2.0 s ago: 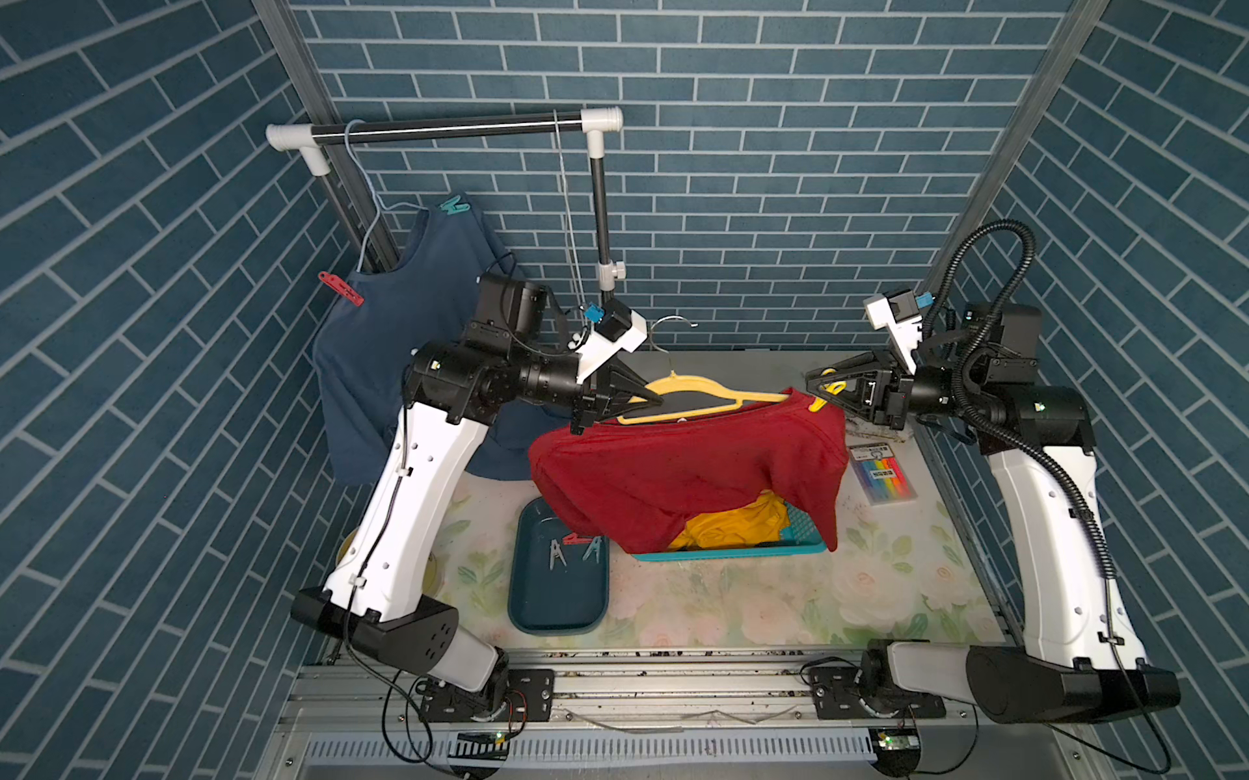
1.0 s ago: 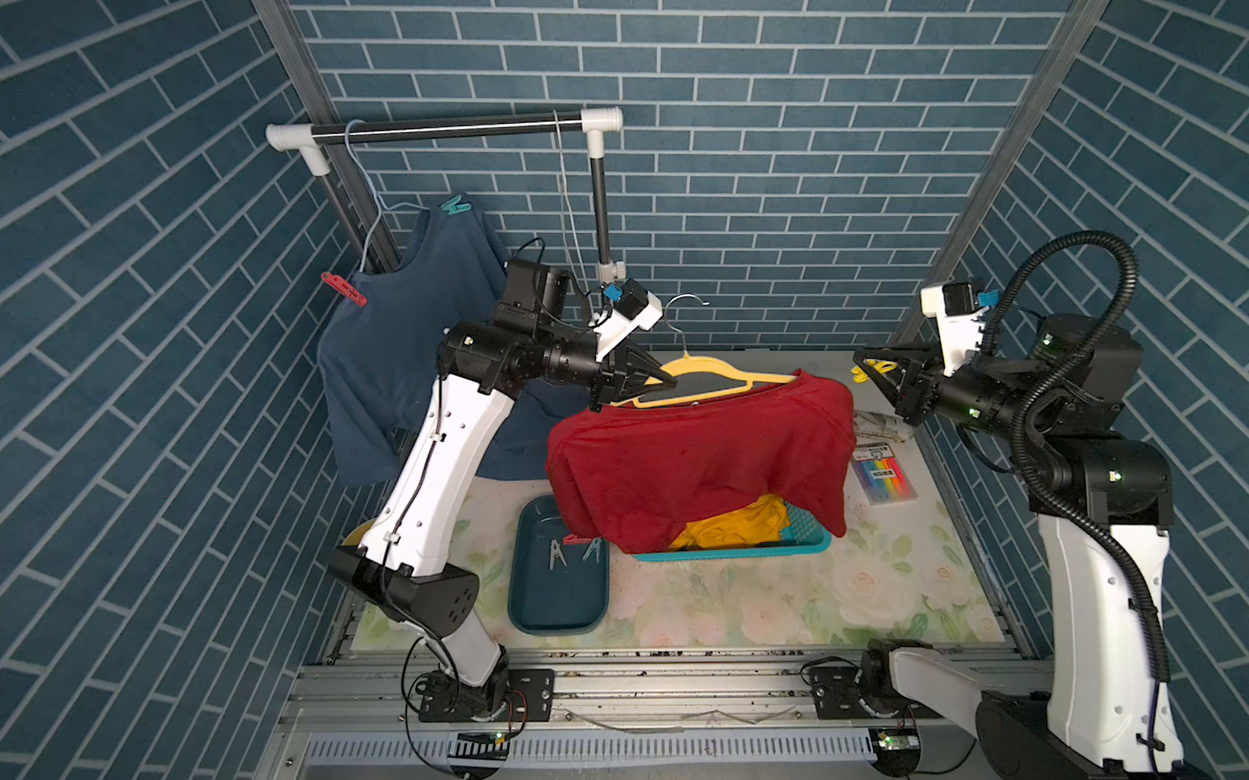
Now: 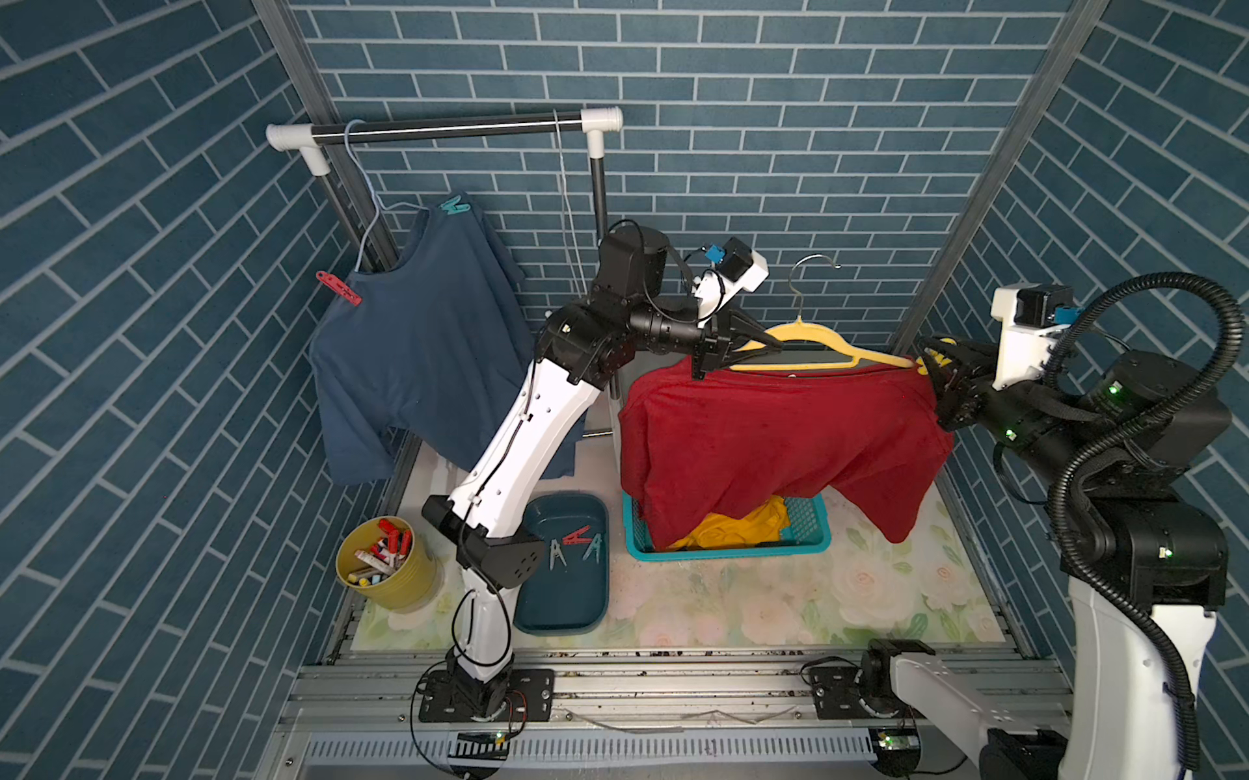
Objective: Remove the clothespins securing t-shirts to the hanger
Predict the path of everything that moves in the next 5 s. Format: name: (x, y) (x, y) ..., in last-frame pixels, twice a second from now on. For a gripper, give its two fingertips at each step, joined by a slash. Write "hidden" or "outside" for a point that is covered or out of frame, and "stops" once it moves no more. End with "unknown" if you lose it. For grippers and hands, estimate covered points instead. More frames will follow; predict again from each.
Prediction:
red t-shirt: (779, 443) (743, 478) (728, 493) (720, 501) stops
yellow plastic hanger: (802, 351) (761, 406) (730, 436) (706, 454) stops
yellow clothespin: (935, 359) (923, 360) (864, 390) (805, 420) (801, 425) (796, 429) (792, 433) hidden hidden hidden hidden
left gripper: (779, 343)/(779, 351) (744, 398)/(741, 406) (726, 418)/(718, 428) (719, 428)/(709, 439) (744, 430)/(739, 440) (769, 433)/(770, 442) (788, 435)/(794, 443) (786, 435)/(792, 443) (699, 458)/(707, 465) (570, 503)/(581, 505) (560, 507)/(575, 512)
right gripper: (927, 343)/(929, 363) (914, 343)/(918, 363) (852, 375)/(858, 393) (792, 408)/(800, 424) (791, 412)/(799, 428) (789, 416)/(797, 432) (788, 419)/(796, 435) (784, 417)/(794, 439) (771, 399)/(783, 415) (717, 415)/(736, 424) (702, 423)/(723, 427)

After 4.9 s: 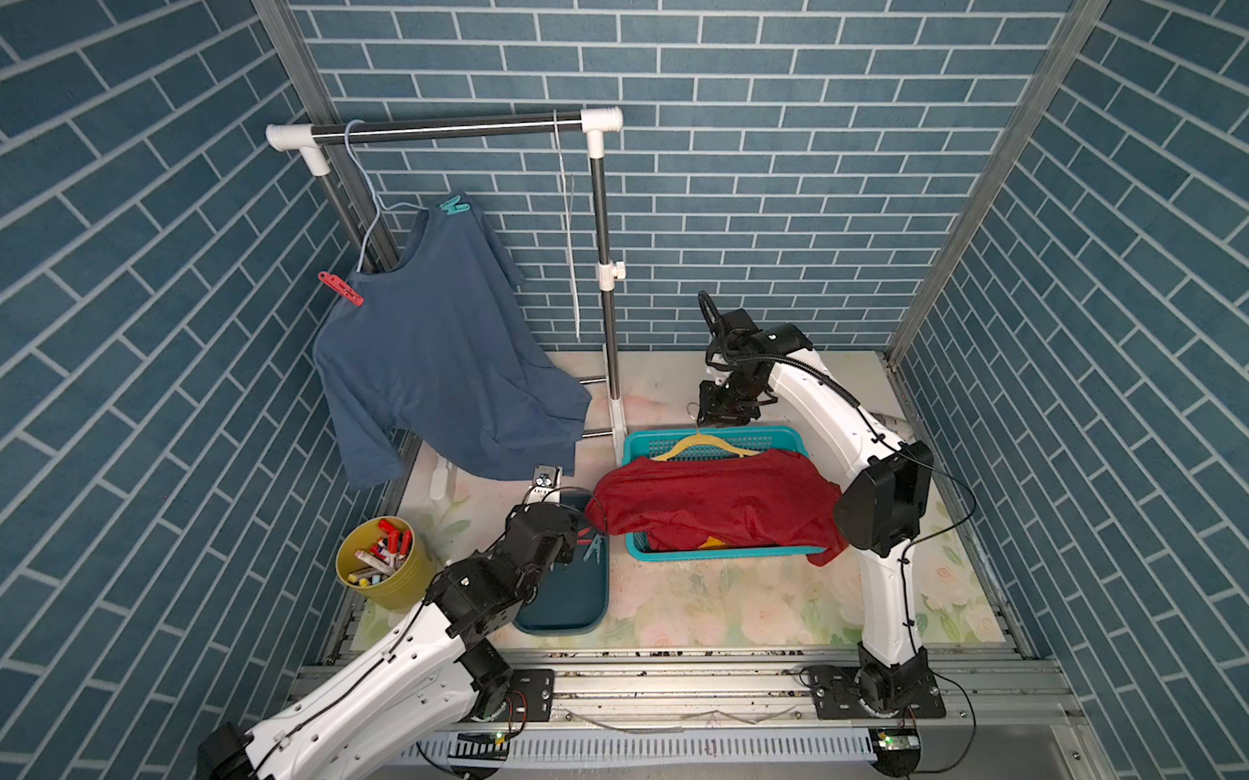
red t-shirt: (720, 501) (725, 501) (727, 501) (731, 501) (734, 494) (730, 484) (728, 480) (722, 478) (711, 474) (695, 476) (707, 479)
yellow plastic hanger: (706, 454) (706, 454) (706, 454) (706, 451) (715, 433) (725, 413) (731, 408) (734, 404) (736, 396) (732, 401) (739, 410)
left gripper: (544, 511)/(562, 513) (625, 492)/(625, 508) (646, 493)/(642, 507) (643, 498)/(639, 507) (646, 494)/(642, 502) (646, 450)/(642, 457) (662, 434)/(660, 442) (672, 441)/(670, 449) (660, 437)/(659, 445) (644, 437)/(642, 445) (641, 443)/(639, 449)
right gripper: (699, 419)/(720, 423) (716, 439)/(734, 445) (716, 445)/(733, 450) (711, 445)/(728, 453) (723, 437)/(735, 447) (740, 417)/(747, 425) (756, 415)/(760, 425) (758, 410)/(761, 420) (754, 393)/(757, 403) (755, 399)/(756, 407) (758, 375)/(749, 412)

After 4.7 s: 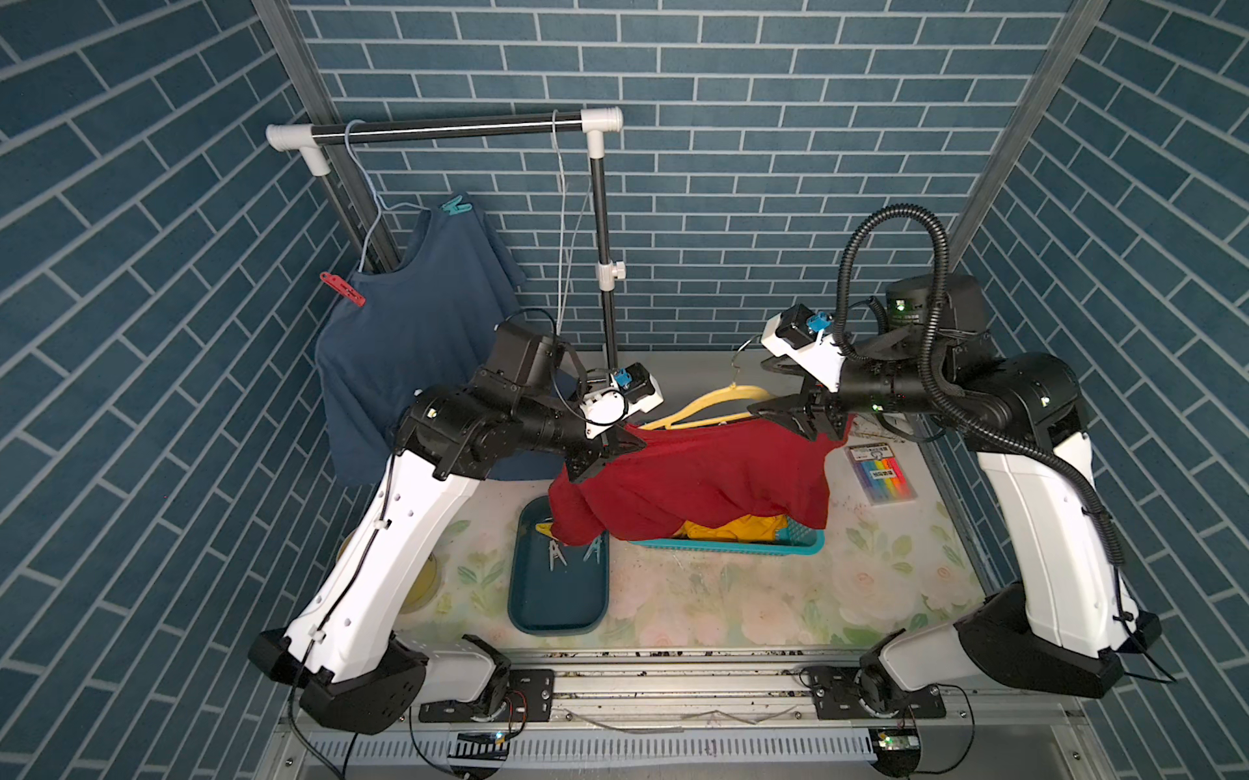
red t-shirt: (699, 476) (713, 481) (727, 486) (739, 489) (744, 488) (735, 480) (733, 478) (736, 478) (751, 474) (747, 478) (740, 477)
left gripper: (646, 441)/(644, 447) (638, 445)/(636, 451) (629, 449)/(627, 455) (621, 451)/(619, 457) (611, 446)/(609, 452) (598, 431)/(596, 436) (598, 430)/(596, 436) (593, 431)/(591, 439) (587, 437)/(582, 448) (603, 437)/(593, 448) (581, 425)/(575, 435)
right gripper: (761, 365)/(749, 409) (756, 381)/(749, 413) (751, 398)/(748, 416) (749, 411)/(749, 419) (756, 410)/(756, 418) stops

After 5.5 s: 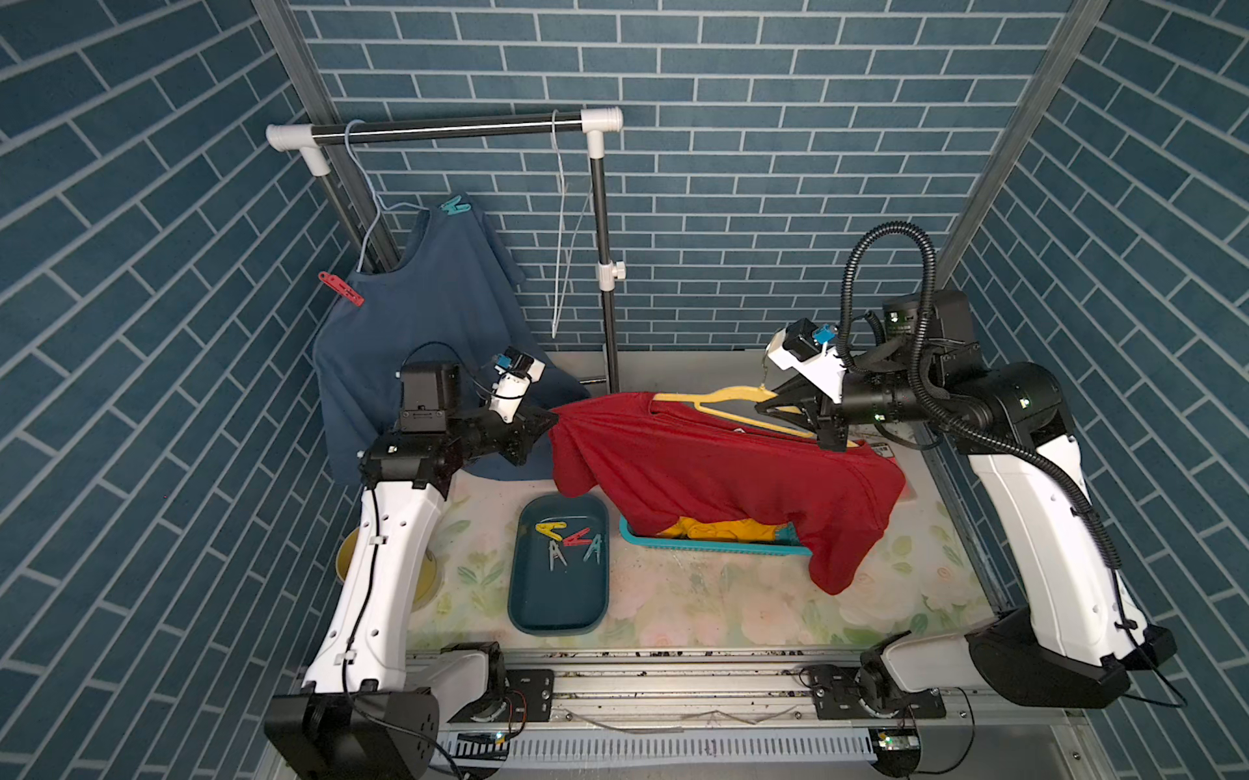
red t-shirt: (732, 476) (741, 481) (750, 486) (745, 498) (744, 501) (744, 501) (742, 495) (743, 491) (745, 486) stops
yellow plastic hanger: (747, 411) (749, 419) (751, 426) (739, 438) (736, 439) (736, 439) (736, 436) (737, 428) (739, 417) (743, 401) (744, 398)
left gripper: (558, 413)/(556, 421) (573, 427)/(568, 437) (588, 440)/(579, 453) (621, 444)/(616, 458) (636, 444)/(630, 457) (644, 433)/(637, 443) (626, 422)/(621, 430) (608, 419)/(604, 427) (603, 415)/(598, 424) (613, 404)/(605, 417) (621, 414)/(613, 428)
right gripper: (755, 402)/(755, 409) (758, 409)/(758, 417) (761, 416)/(761, 424) (747, 427)/(749, 434) (744, 427)/(746, 434) (744, 425)/(746, 433) (745, 424)/(747, 431) (753, 418)/(755, 425) (759, 408)/(761, 415) (757, 393)/(759, 401) (754, 390)/(756, 398)

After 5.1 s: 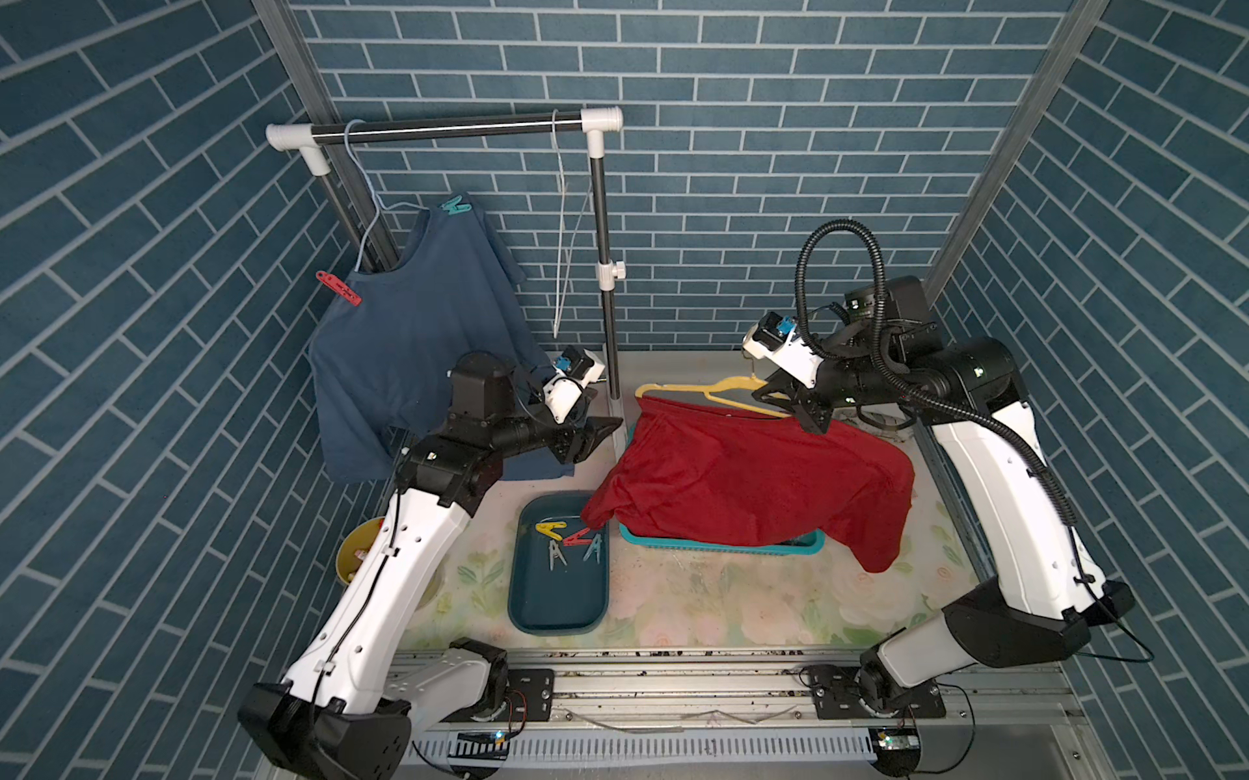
red t-shirt: (751, 480) (751, 497) (751, 497) (714, 483) (710, 480) (718, 484) (726, 474) (738, 447) (728, 450) (732, 468) (740, 438)
yellow plastic hanger: (744, 398) (738, 425) (734, 425) (718, 417) (706, 415) (707, 414) (714, 397) (726, 365) (714, 370) (714, 369) (733, 305)
left gripper: (623, 417)/(615, 431) (679, 419)/(667, 435) (703, 429)/(691, 443) (677, 419)/(675, 427) (665, 420)/(663, 428) (664, 418)/(662, 426) (641, 417)/(635, 429) (587, 429)/(574, 450) (605, 396)/(599, 409) (599, 413)/(595, 421) (623, 403)/(619, 411)
right gripper: (753, 390)/(755, 398) (746, 413)/(747, 421) (744, 415)/(747, 423) (786, 407)/(779, 441) (797, 453)/(804, 468) (788, 449)/(795, 459) (802, 442)/(805, 449) (814, 435)/(816, 443) (802, 445)/(804, 452) (806, 441)/(808, 448) (818, 382)/(820, 390)

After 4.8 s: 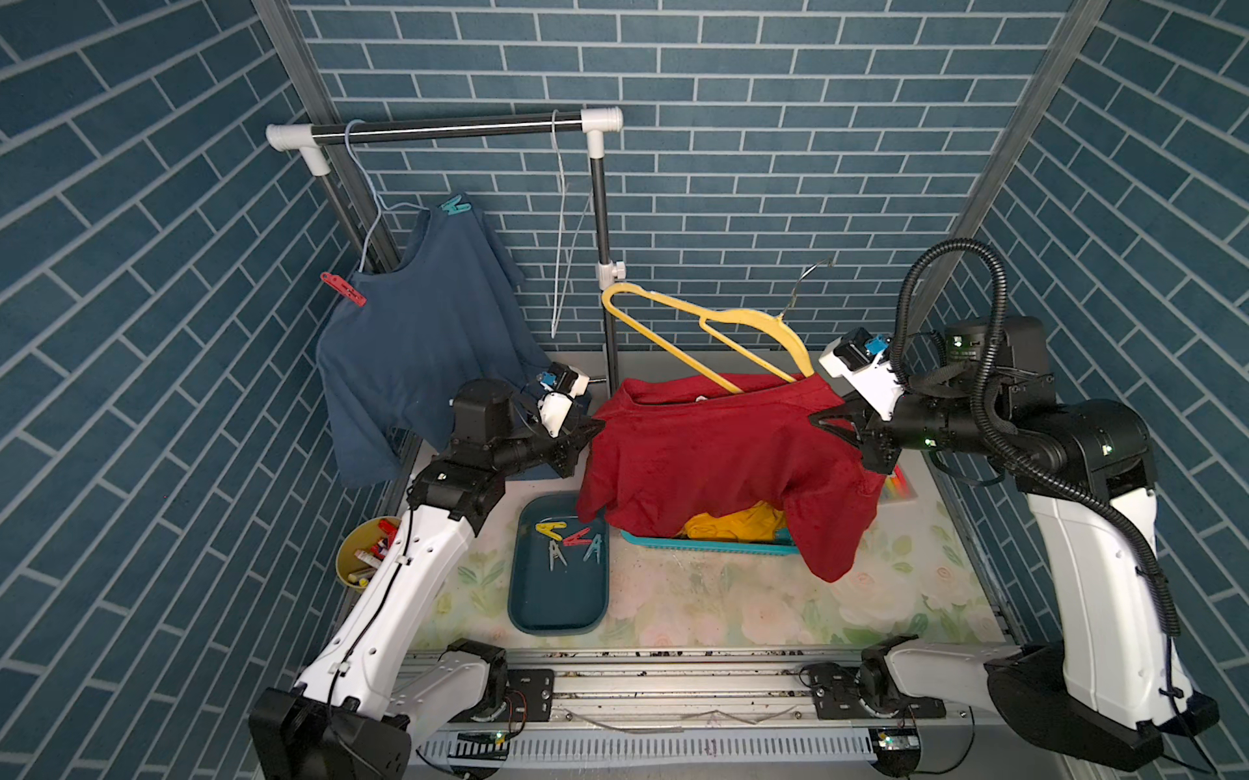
red t-shirt: (732, 460) (753, 406) (765, 445) (749, 453) (745, 466) (744, 475) (739, 479) (731, 483) (722, 484) (717, 498) (720, 484)
yellow plastic hanger: (724, 345) (747, 246) (712, 273) (685, 305) (677, 343) (676, 371) (666, 391) (647, 410) (636, 400) (667, 422) (640, 388)
left gripper: (605, 421)/(601, 429) (650, 376)/(646, 384) (642, 396)/(630, 411) (632, 356)/(612, 376) (640, 334)/(621, 354) (642, 367)/(631, 380) (629, 398)/(622, 406) (603, 425)/(597, 433) (598, 405)/(592, 414) (630, 414)/(623, 424) (591, 394)/(584, 406)
right gripper: (810, 413)/(812, 421) (829, 335)/(831, 343) (790, 345)/(792, 353) (764, 363)/(766, 371) (762, 386)/(764, 394) (764, 405)/(766, 413) (755, 410)/(756, 419) (766, 431)/(782, 443) (773, 431)/(797, 449) (775, 418)/(801, 440) (769, 415)/(794, 437)

